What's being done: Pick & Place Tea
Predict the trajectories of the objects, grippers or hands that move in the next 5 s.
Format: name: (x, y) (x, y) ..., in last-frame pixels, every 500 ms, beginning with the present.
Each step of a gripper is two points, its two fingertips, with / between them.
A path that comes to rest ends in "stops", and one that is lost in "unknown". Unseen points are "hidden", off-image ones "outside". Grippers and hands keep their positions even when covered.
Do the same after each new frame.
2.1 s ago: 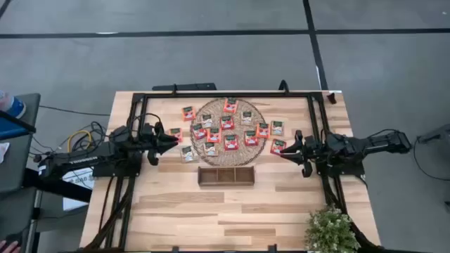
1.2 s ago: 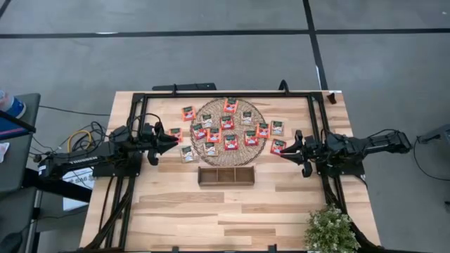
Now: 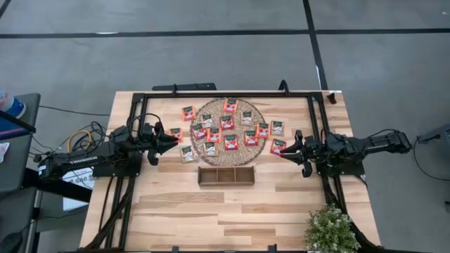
robot's left gripper: (179, 140)/(179, 144) (179, 140)/(179, 143) (179, 134)/(178, 135) (177, 127)/(177, 130) stops
robot's right gripper: (280, 155)/(280, 152) (282, 152)/(281, 149) (286, 132)/(286, 130) (283, 126)/(284, 123) (278, 125)/(281, 119) (276, 127)/(279, 119) (272, 128)/(276, 120) (273, 127)/(277, 120) (276, 123)/(281, 116) (276, 128)/(281, 121) (277, 128)/(279, 125)

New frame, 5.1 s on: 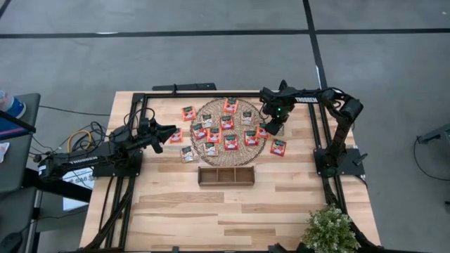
robot's right gripper: (277, 128)/(278, 126) (279, 125)/(279, 125) (269, 128)/(269, 128) (255, 153)/(255, 153) (244, 161)/(244, 161) (243, 165)/(243, 165) (243, 162)/(243, 162) stops

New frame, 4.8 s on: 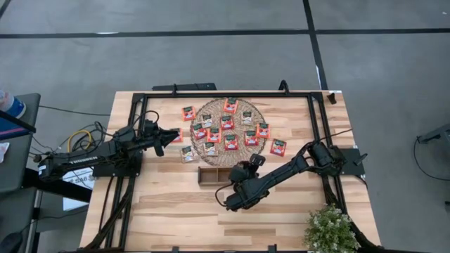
robot's left gripper: (179, 132)/(179, 135) (179, 132)/(179, 135) (179, 132)/(179, 135) (179, 132)/(179, 135) (180, 142)/(180, 145) (179, 143)/(179, 147) (185, 142)/(186, 145) stops
robot's right gripper: (245, 163)/(246, 161) (243, 163)/(245, 161) (243, 163)/(244, 160) (243, 151)/(245, 148) (255, 123)/(258, 120) (261, 109)/(264, 106) (284, 117)/(286, 115) (284, 144)/(286, 142) (291, 138)/(292, 136) (293, 145)/(293, 142) (284, 143)/(284, 140)

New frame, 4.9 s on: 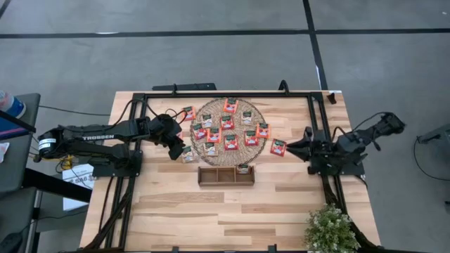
beige tea bag: (187, 154) (187, 154) (187, 154) (187, 154) (187, 154) (187, 154) (189, 150) (204, 141) (226, 137) (231, 136) (231, 136)
robot's left gripper: (184, 142)/(186, 145) (184, 145)/(186, 148) (183, 143)/(185, 147) (186, 144)/(188, 148) (186, 145)/(188, 151) (186, 149)/(187, 150) (182, 147)/(182, 147) (207, 130)/(207, 130) (229, 131)/(229, 131) stops
robot's right gripper: (286, 148)/(285, 145) (285, 137)/(285, 134) (285, 137)/(285, 134) (285, 137)/(285, 134) (285, 137)/(285, 134) (285, 137)/(285, 134) (285, 137)/(285, 134) (272, 140)/(273, 136) (249, 136)/(251, 129) (235, 133)/(237, 126) (232, 131)/(234, 125)

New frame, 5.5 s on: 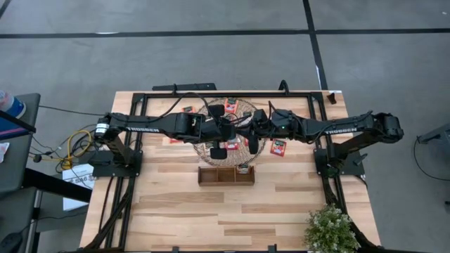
beige tea bag: (231, 136) (232, 134) (240, 136) (247, 160) (245, 160) (242, 160) (240, 161) (243, 162) (244, 163) (241, 166) (241, 167)
robot's left gripper: (231, 131)/(231, 131) (227, 129)/(227, 131) (195, 131)/(196, 135) (193, 143)/(194, 147) (184, 140)/(185, 143) (174, 138)/(175, 140) stops
robot's right gripper: (233, 128)/(233, 128) (235, 126)/(235, 126) (243, 133)/(243, 133) (251, 155)/(251, 155) (245, 159)/(245, 159) (245, 157)/(245, 157) (245, 157)/(245, 157) (247, 159)/(247, 159) (246, 163)/(246, 162) stops

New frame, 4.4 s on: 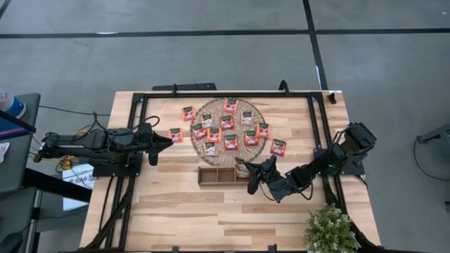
beige tea bag: (241, 165) (241, 167) (242, 169) (242, 171) stops
robot's right gripper: (244, 164)/(244, 164) (244, 166)/(244, 166) (243, 169)/(243, 169) (244, 170)/(244, 170) (242, 171)/(242, 171) (243, 172)/(243, 172) (241, 174)/(244, 170) (245, 170)/(247, 167) (251, 147)/(253, 145) (258, 124)/(259, 123) (245, 106)/(247, 104)

